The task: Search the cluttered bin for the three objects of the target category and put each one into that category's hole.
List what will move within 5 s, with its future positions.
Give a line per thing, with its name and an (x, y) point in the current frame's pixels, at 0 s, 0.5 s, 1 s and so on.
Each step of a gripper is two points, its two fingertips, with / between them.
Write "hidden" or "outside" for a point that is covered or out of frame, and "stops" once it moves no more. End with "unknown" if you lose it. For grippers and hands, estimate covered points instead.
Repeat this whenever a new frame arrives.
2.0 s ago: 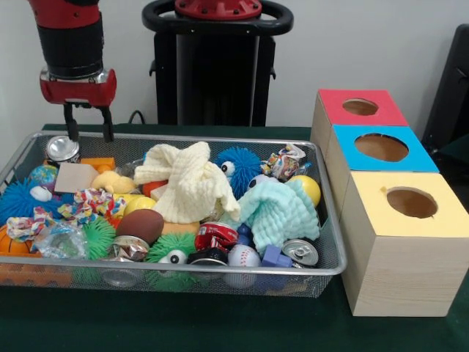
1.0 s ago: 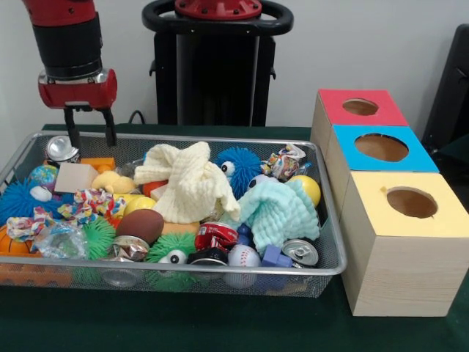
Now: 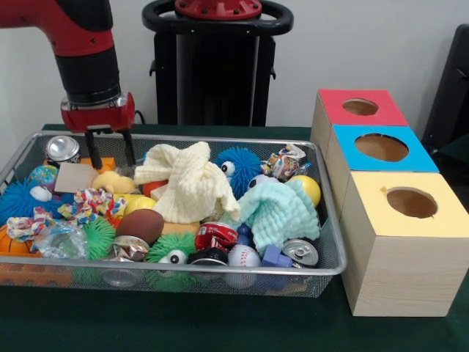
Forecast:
yellow plush duck: (114, 183) (114, 184) (119, 185) (119, 184) (119, 184) (117, 181) (114, 177) (114, 177) (114, 177) (115, 167) (119, 150)
gripper: (125, 165)/(100, 167) (145, 184)/(121, 187) (150, 193)/(126, 198) (145, 196)/(121, 200) (145, 195)/(121, 199) (138, 192)/(114, 195) (133, 191)/(110, 194) (133, 191)/(110, 194) (119, 194)/(117, 195) (121, 180)/(119, 180) (126, 156)/(124, 156)

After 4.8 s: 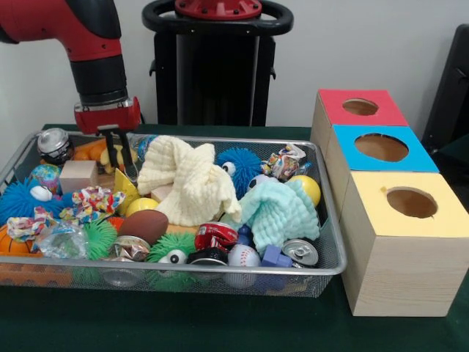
yellow plush duck: (119, 158) (119, 139) (132, 136) (147, 154) (132, 172) (117, 178) (106, 169) (116, 154) (153, 126) (200, 105) (245, 88)
cream cloth: (189, 180) (189, 180) (191, 181) (199, 186) (198, 188) stops
gripper: (123, 166)/(121, 166) (125, 147)/(123, 147) (141, 145)/(139, 145) (157, 163)/(155, 163) (146, 195)/(144, 195) (122, 196)/(120, 197) (111, 187)/(109, 187) (118, 176)/(116, 176) (156, 150)/(155, 150) (207, 120)/(206, 120) (248, 107)/(247, 107)

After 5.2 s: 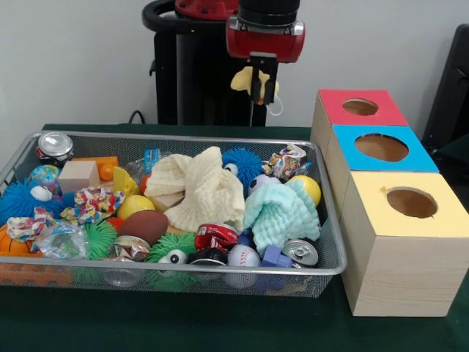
yellow plush duck: (256, 83) (279, 69) (311, 67) (348, 79) (360, 97) (363, 101) (362, 100) (359, 95) (354, 94) (351, 103) (354, 112)
gripper: (259, 101)/(258, 101) (279, 86)/(278, 86) (312, 84)/(311, 84) (348, 97)/(347, 96) (358, 112)/(358, 112) (361, 120)/(361, 120) (360, 118)/(360, 118) (355, 110)/(355, 110) (349, 108)/(349, 108) (343, 126)/(343, 126) (344, 136)/(342, 136)

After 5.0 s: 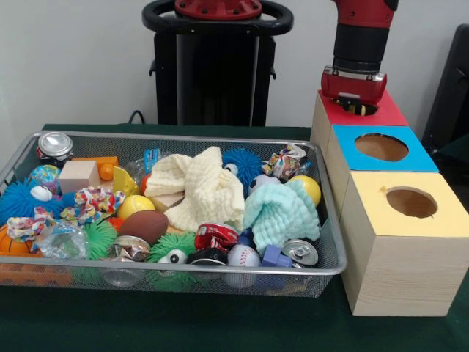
yellow plush duck: (354, 112) (356, 115) (358, 113) (366, 97) (367, 90) (365, 90) (363, 92) (364, 92) (360, 97) stops
gripper: (342, 135)/(342, 135) (347, 139)/(341, 138) (350, 140)/(340, 138) (363, 120)/(352, 117) (371, 100)/(353, 96) (368, 106)/(346, 99) (358, 108)/(349, 105) (353, 109)/(352, 109) (350, 112)/(349, 111) (348, 113)/(347, 112) (352, 112)/(351, 111)

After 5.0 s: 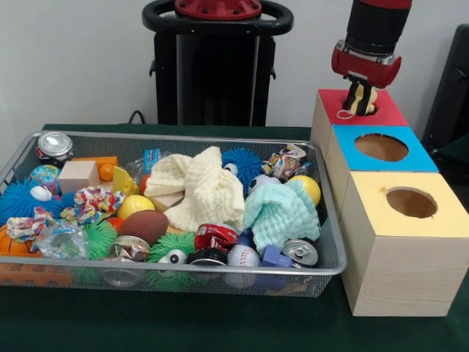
yellow plush duck: (362, 100) (353, 118) (353, 118) (354, 118) (354, 118) (354, 118) (354, 118) (354, 118) (355, 117) (353, 115) (353, 113)
gripper: (347, 116)/(346, 116) (339, 141)/(338, 141) (341, 142)/(339, 142) (347, 144)/(340, 142) (348, 144)/(340, 142) (348, 144)/(340, 142) (348, 144)/(340, 142) (348, 143)/(339, 142) (348, 137)/(339, 135) (341, 133)/(340, 133) (342, 129)/(341, 129)

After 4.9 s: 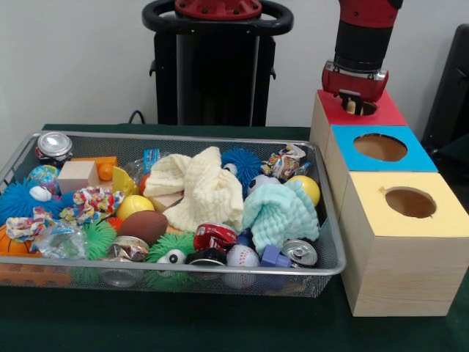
gripper: (342, 130)/(341, 130) (357, 130)/(339, 126) (357, 130)/(339, 126) (350, 115)/(342, 113) (342, 107)/(342, 107) (343, 107)/(343, 107) (343, 111)/(343, 111) (347, 118)/(347, 118) (350, 106)/(350, 106) (357, 90)/(357, 90) (337, 80)/(337, 80)

